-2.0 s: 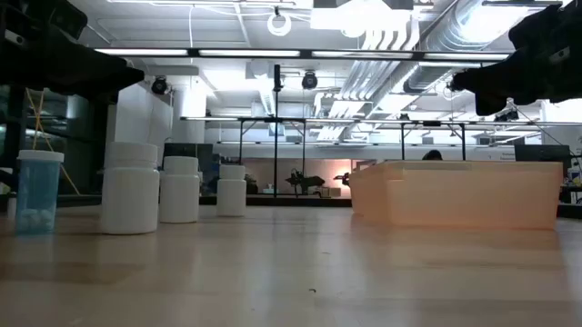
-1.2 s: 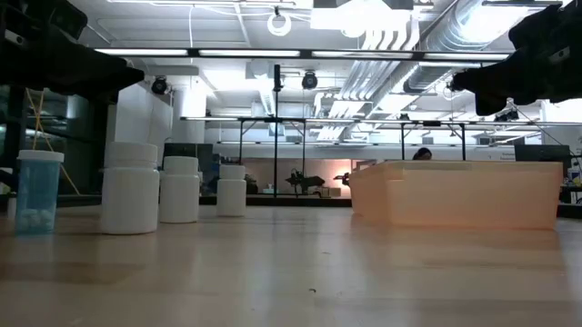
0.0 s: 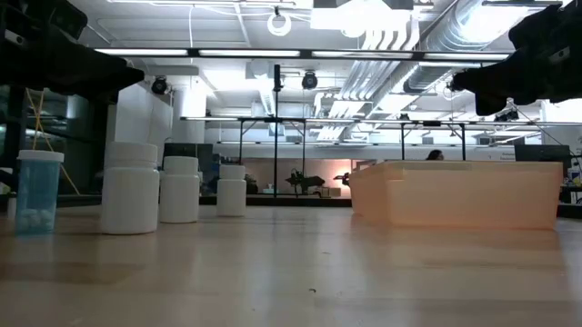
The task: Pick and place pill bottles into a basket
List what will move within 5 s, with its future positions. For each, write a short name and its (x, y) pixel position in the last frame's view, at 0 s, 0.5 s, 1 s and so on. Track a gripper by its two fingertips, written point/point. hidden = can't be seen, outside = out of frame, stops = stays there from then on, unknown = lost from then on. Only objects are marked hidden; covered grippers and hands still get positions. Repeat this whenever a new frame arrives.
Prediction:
robot's left gripper: (143, 76)/(122, 63) (143, 76)/(122, 63) (143, 76)/(123, 63) (143, 76)/(123, 63) (143, 76)/(122, 63) (143, 76)/(122, 63) (143, 76)/(122, 63) (142, 76)/(121, 62) (143, 76)/(124, 63) (146, 65)/(129, 48) (147, 74)/(132, 57)
robot's right gripper: (455, 80)/(455, 80) (455, 81)/(455, 81) (455, 81)/(455, 81) (455, 81)/(455, 81) (455, 81)/(455, 81) (455, 80)/(455, 80) (445, 86)/(445, 86) (444, 81)/(444, 81) (464, 23)/(461, 27) outside outside

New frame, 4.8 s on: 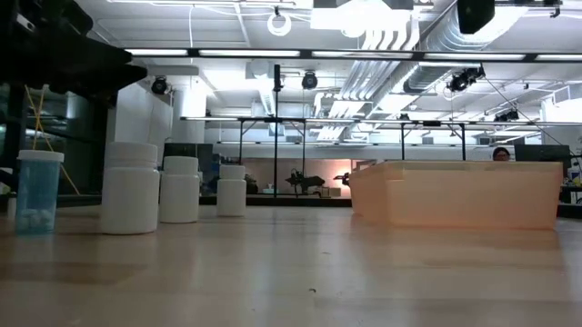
white pill bottle: hidden hidden hidden hidden hidden hidden hidden hidden hidden (568, 144) (511, 137)
robot's right gripper: outside outside outside/(554, 35) outside outside outside outside outside outside outside/(570, 133) (483, 109)/(474, 115)

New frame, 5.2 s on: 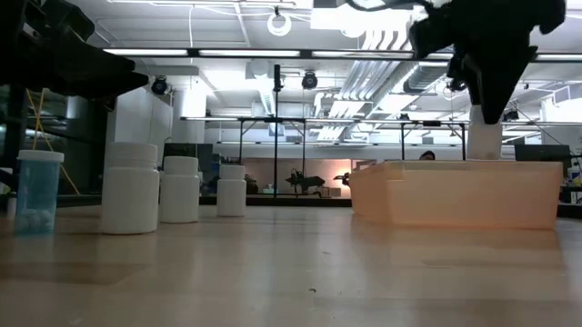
white pill bottle: (485, 134) (502, 165) hidden hidden hidden hidden hidden hidden hidden hidden hidden
robot's right gripper: (489, 123)/(482, 124) (507, 157)/(496, 158) (521, 183)/(508, 185) (499, 160)/(487, 162) (493, 37)/(479, 60) outside outside outside outside outside outside

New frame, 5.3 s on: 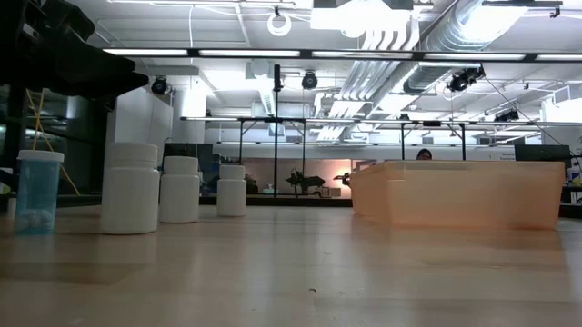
amber pill bottle: hidden hidden hidden hidden (451, 133) (449, 162) hidden hidden hidden hidden hidden
robot's right gripper: outside outside outside outside/(580, 107) (452, 119)/(445, 124) (454, 159)/(448, 163) (468, 172)/(462, 176) (469, 170)/(460, 176) (410, 61)/(406, 71) (451, 29)/(439, 45) (473, 33)/(459, 45)

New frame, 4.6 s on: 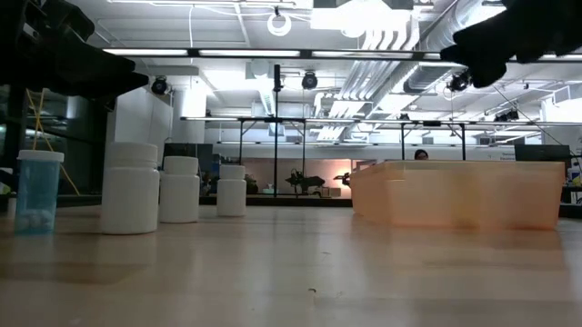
robot's left gripper: (147, 81)/(132, 65) (147, 81)/(132, 65) (147, 81)/(132, 66) (147, 82)/(132, 66) (148, 58)/(131, 39) (149, 29)/(134, 9) (171, 14)/outside (186, 22)/(176, 3) (222, 42)/(219, 28) (240, 81)/(239, 78) (244, 126)/(246, 122)
robot's right gripper: (454, 35)/(442, 49) (475, 34)/(462, 44) (486, 32)/(477, 38) (482, 39)/(475, 45) (473, 56)/(467, 61) (471, 56)/(466, 60) (464, 69)/(461, 73) (464, 72)/(461, 76) (465, 83)/(462, 87) (466, 84)/(463, 88) (467, 90)/(464, 94)

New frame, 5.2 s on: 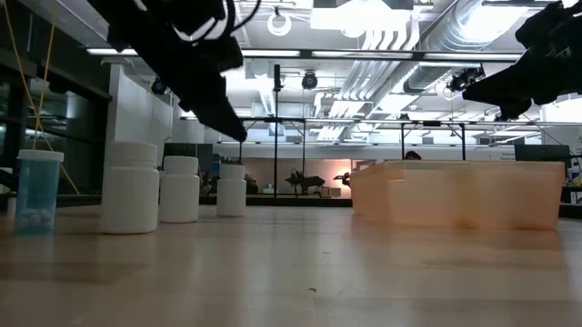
white pill bottle: (231, 191) (231, 191) (243, 177) (278, 135) (318, 115) (368, 137) (393, 161) hidden hidden hidden hidden
robot's left gripper: (244, 141)/(246, 137) (239, 175)/(240, 179) (238, 181)/(239, 185) (258, 163)/(260, 165) (325, 80)/(330, 72) (385, 110)/(392, 107) (395, 156)/(402, 155) (394, 165)/(402, 164) (363, 137)/(368, 134) (216, 164)/(203, 155) (188, 177)/(172, 173)
robot's right gripper: (467, 90)/(464, 94) (467, 94)/(464, 97) (467, 94)/(464, 97) (467, 94)/(464, 97) (466, 97)/(463, 101) (469, 108)/(466, 111) stops

